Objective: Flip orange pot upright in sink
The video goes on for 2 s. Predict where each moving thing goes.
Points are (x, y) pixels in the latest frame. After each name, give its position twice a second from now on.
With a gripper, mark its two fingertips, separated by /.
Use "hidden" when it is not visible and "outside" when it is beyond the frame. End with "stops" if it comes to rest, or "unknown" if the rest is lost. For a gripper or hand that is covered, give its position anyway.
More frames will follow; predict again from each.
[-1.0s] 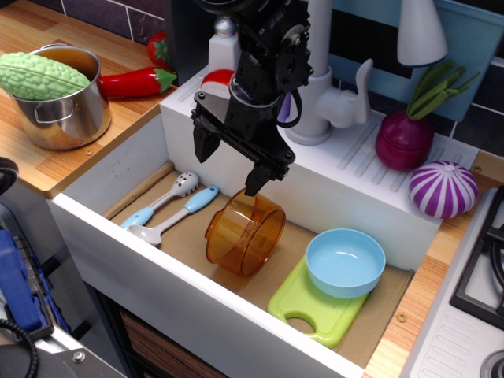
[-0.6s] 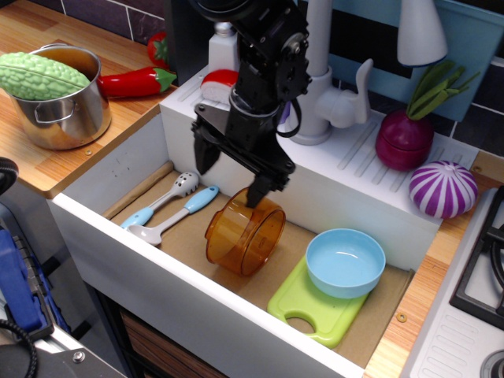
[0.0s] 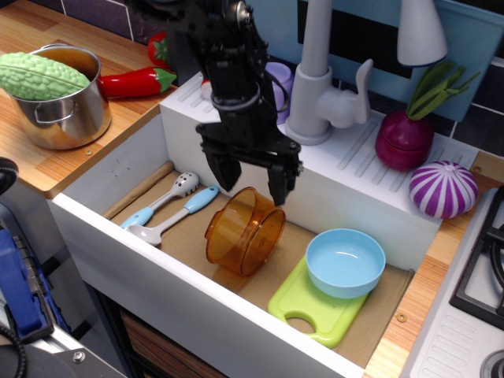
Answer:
transparent orange pot: (245, 232) (246, 231) (252, 231) (230, 224) (214, 232)
black robot gripper: (228, 191)/(280, 206) (228, 207)/(277, 220) (248, 213)/(286, 222) (237, 205)/(268, 234) (214, 209)/(248, 243)

